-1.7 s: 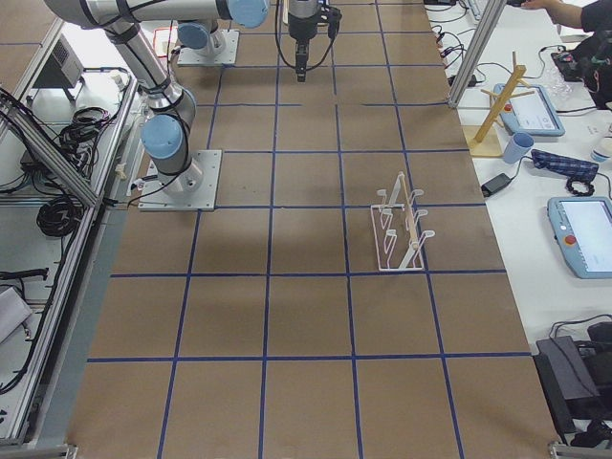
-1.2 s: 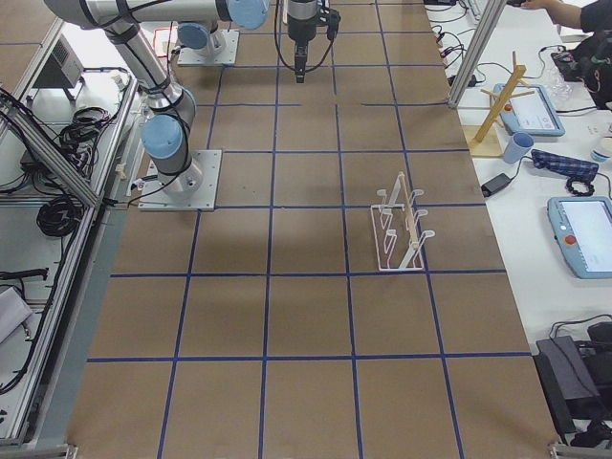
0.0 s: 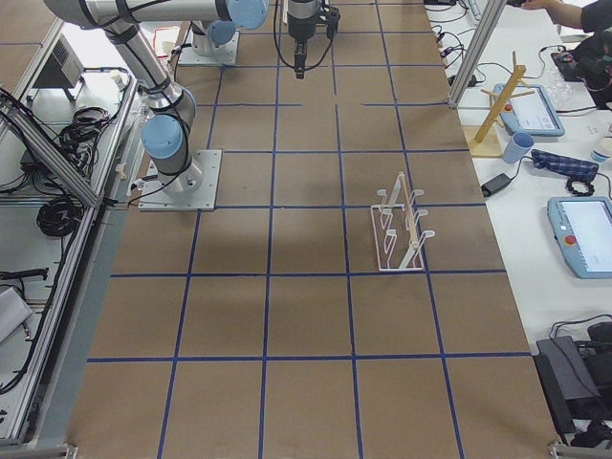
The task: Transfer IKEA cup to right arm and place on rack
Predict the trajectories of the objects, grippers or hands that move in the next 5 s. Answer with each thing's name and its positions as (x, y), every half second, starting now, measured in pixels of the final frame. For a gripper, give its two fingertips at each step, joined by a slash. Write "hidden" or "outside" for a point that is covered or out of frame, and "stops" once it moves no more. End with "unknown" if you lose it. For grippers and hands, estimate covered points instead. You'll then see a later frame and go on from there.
robot's right gripper: (302, 57)/(300, 79) (302, 57)/(299, 79) (302, 58)/(299, 80) (302, 56)/(300, 78) (305, 40)/(301, 66) (313, 20)/(307, 50) (320, 19)/(314, 50) (328, 6)/(320, 38) outside/(321, 21) outside/(318, 17) outside/(318, 18)

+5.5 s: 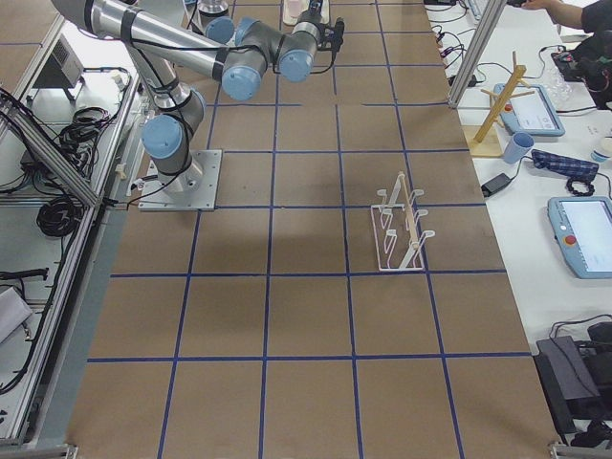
robot's left gripper: outside outside outside outside (311, 1)/(311, 0) (311, 2)/(311, 0) (312, 9)/outside (313, 1)/outside outside outside outside
robot's right gripper: outside/(318, 17) outside/(317, 13) outside/(314, 12) outside/(313, 13) outside/(310, 9) outside/(312, 5) outside/(313, 4) outside/(316, 5) outside/(322, 14) (323, 25)/(314, 46) (316, 61)/(309, 80)

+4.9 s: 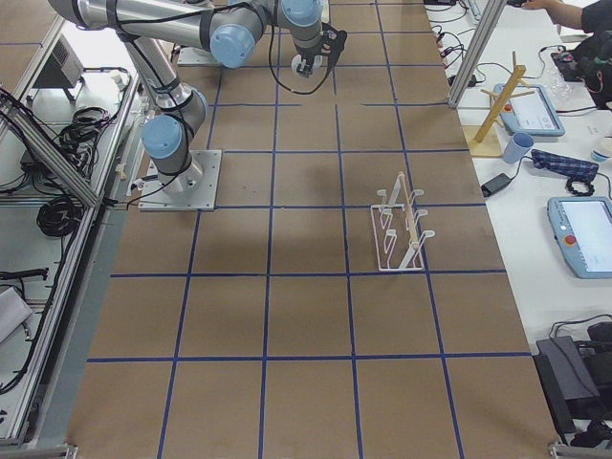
pale grey IKEA cup: (303, 64) (314, 94) (325, 125) (344, 153) (360, 169) (369, 176) (378, 183) (385, 187) (386, 188) (386, 191) (385, 195)
robot's right gripper: (317, 52)/(309, 72) (321, 84)/(316, 102) (335, 105)/(330, 121) (356, 137)/(351, 153) (370, 158)/(365, 175) (378, 166)/(373, 184) (387, 164)/(383, 182) (393, 167)/(388, 185) (392, 172)/(388, 190) (394, 178)/(390, 195) (392, 181)/(388, 199)

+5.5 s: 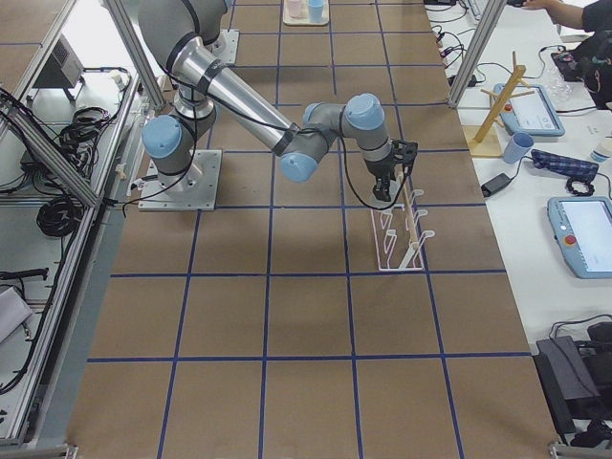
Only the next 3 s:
robot's right gripper: (393, 184)/(388, 201) (394, 178)/(388, 203) (386, 165)/(379, 190) (348, 118)/(341, 142) (317, 85)/(316, 106) (300, 65)/(301, 86) (294, 58)/(297, 78)

